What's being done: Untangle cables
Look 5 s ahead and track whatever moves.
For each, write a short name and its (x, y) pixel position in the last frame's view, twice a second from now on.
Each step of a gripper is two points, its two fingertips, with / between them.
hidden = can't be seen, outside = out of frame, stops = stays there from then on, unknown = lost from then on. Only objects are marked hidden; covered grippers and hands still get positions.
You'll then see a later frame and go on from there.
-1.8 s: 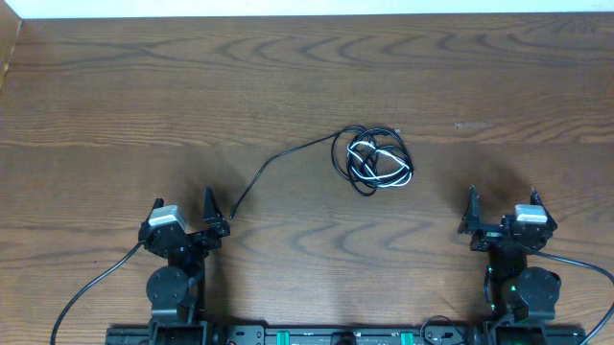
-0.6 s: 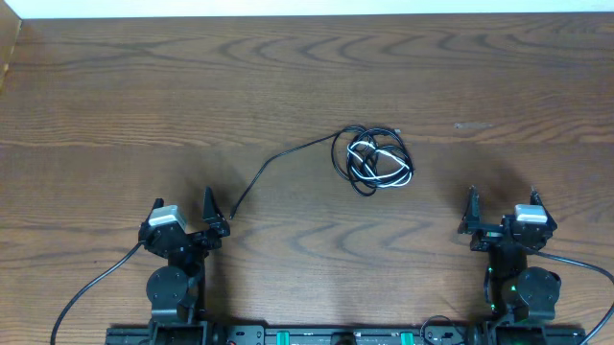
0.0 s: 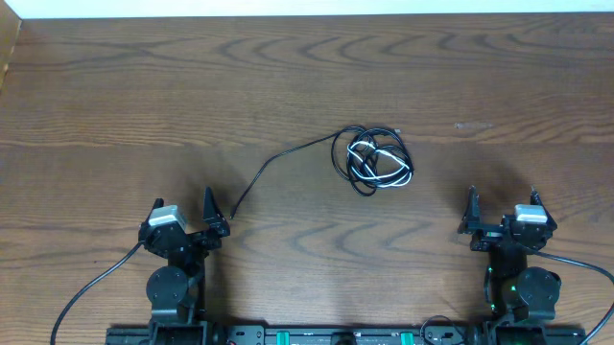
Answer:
robot's left gripper: (165, 200)/(210, 191) (165, 200)/(210, 191) (165, 200)/(210, 191) (165, 200)/(210, 191) (165, 200)/(210, 191) (167, 199)/(212, 191) (183, 200)/(227, 197) (193, 183)/(237, 183) (214, 161)/(257, 168) (261, 153)/(301, 170) (287, 148)/(325, 170)

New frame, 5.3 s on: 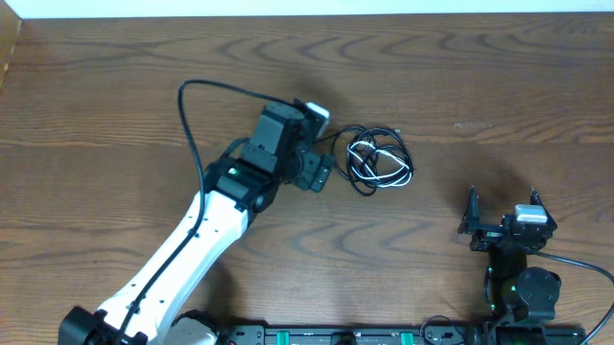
black cable: (360, 158) (360, 158) (360, 158) (360, 158) (360, 158) (360, 158) (361, 158) (364, 157) (363, 137) (366, 129) (366, 133)
white cable: (380, 165) (380, 165) (380, 165) (380, 165) (380, 165) (380, 166) (378, 168) (374, 171) (364, 155) (363, 147) (364, 150)
robot's left gripper: (296, 136)/(334, 161) (312, 131)/(347, 156) (316, 134)/(350, 158) (319, 124)/(361, 140) (322, 138)/(364, 148) (331, 153)/(370, 164) (343, 154)/(361, 159) (352, 156)/(353, 156) (359, 126)/(360, 127) (356, 113)/(358, 114) (365, 123)/(367, 124)

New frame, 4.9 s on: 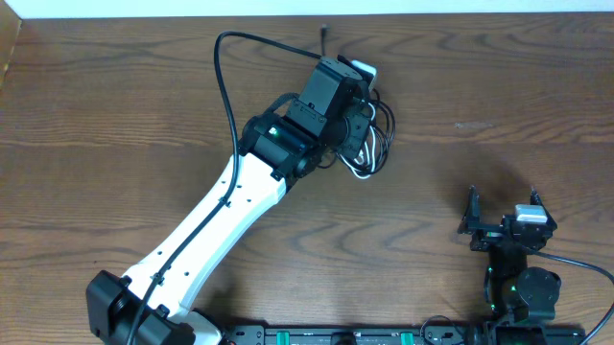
black cable: (364, 129) (377, 147) (378, 140) (369, 132) (362, 124) (365, 124) (368, 125) (372, 130) (378, 140) (379, 137) (380, 134)
white cable: (359, 147) (383, 164) (387, 159) (381, 144) (379, 133) (383, 137) (387, 139) (389, 144) (387, 153) (388, 150) (388, 147)
robot's left gripper: (359, 119)/(361, 120) (381, 134)/(383, 135) (386, 128)/(388, 128) (371, 115)/(373, 115) (371, 97)/(372, 97) (382, 96)/(384, 96) (392, 104)/(394, 104) (392, 109)/(394, 109) (351, 147)/(381, 161) (344, 140)/(370, 170) (359, 148)/(382, 181)
robot's right gripper: (473, 190)/(529, 193) (468, 187)/(518, 190) (464, 190)/(504, 199) (437, 148)/(469, 158) (416, 146)/(428, 171) (407, 147)/(409, 170) (410, 152)/(409, 161) (415, 136)/(415, 136) (418, 132)/(418, 132) (417, 131)/(417, 131) (412, 122)/(412, 122)

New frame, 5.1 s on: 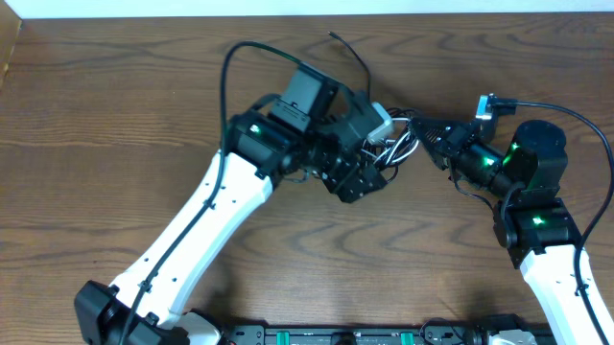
black cable: (380, 133) (379, 136) (379, 141) (379, 143) (375, 134) (381, 144) (393, 161) (404, 178) stops
white cable: (389, 147) (386, 149) (381, 157) (380, 160) (380, 146) (388, 157) (400, 179) (411, 200) stops
robot's left gripper: (365, 151)/(386, 186) (382, 159)/(397, 198) (386, 164)/(395, 187) (390, 174)/(391, 177) (369, 152)/(370, 154) (332, 127)/(333, 128) (329, 126)/(330, 126) (375, 152)/(376, 153) (362, 156)/(364, 158) (352, 157)/(354, 159) (351, 157)/(353, 159)
robot's right gripper: (412, 123)/(412, 123) (406, 121)/(406, 121) (400, 127)/(400, 127) (398, 128)/(398, 128) (399, 127)/(399, 127) (399, 136)/(399, 136) (404, 140)/(404, 140) (404, 137)/(406, 142) (401, 150)/(413, 171) (414, 201)/(433, 229) (416, 212)/(434, 238)

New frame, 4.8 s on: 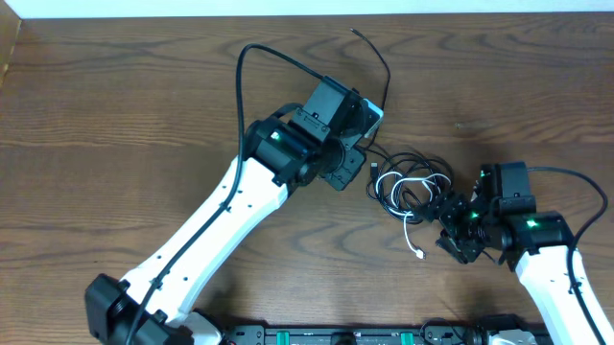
black cable: (407, 176) (407, 176) (407, 176) (407, 176) (407, 176) (403, 168) (392, 146) (378, 120) (373, 122) (373, 128) (374, 136)
white cable: (410, 199) (410, 199) (411, 199) (410, 199) (410, 199) (404, 188) (396, 165) (389, 138) (382, 141) (376, 152) (375, 160)
robot's left gripper: (351, 157)/(352, 158) (352, 157)/(353, 158) (353, 155)/(354, 157) (353, 155)/(354, 157) (353, 155)/(354, 157) (357, 159)/(358, 160) (366, 180)/(368, 183) (374, 193)/(377, 200) (378, 184)/(382, 195) (376, 168)/(382, 182) (383, 178)/(384, 180)
robot's right gripper: (417, 212)/(436, 238) (419, 217)/(436, 243) (427, 219)/(441, 243) (437, 210)/(450, 233) (430, 195)/(440, 214) (426, 197)/(426, 197) (403, 174)/(403, 174) (397, 146)/(397, 146) (393, 149)/(393, 149) stops

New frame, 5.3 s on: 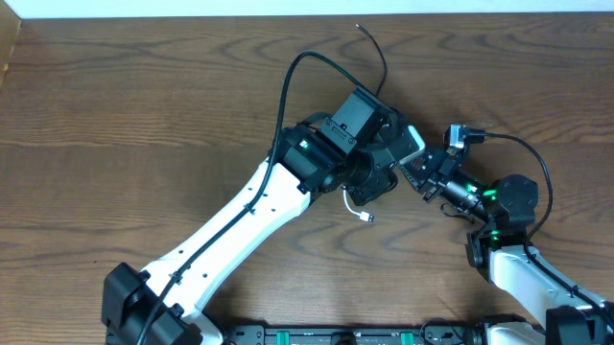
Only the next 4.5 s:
black cable: (375, 141) (377, 145) (378, 146) (379, 146) (387, 152) (384, 151) (374, 151) (363, 153) (344, 141) (330, 129)
white cable: (374, 164) (372, 164) (377, 154) (379, 150) (385, 153) (387, 149) (381, 155) (373, 167) (349, 151) (330, 129)
robot's left gripper: (388, 175)/(389, 177) (388, 172)/(391, 178) (371, 157)/(396, 195) (361, 152)/(389, 191) (380, 174)/(389, 187) (380, 176)/(381, 177) (340, 144)/(342, 145) (336, 133)/(338, 134) (304, 121)/(305, 121) (298, 121)/(300, 121)
robot's right gripper: (392, 150)/(391, 151) (392, 150)/(392, 150) (391, 150)/(391, 150) (391, 150)/(391, 150) (393, 147)/(393, 147) (393, 147)/(393, 147) (387, 166)/(387, 166) (388, 192)/(388, 192) (406, 221)/(406, 221) (401, 198)/(410, 218)

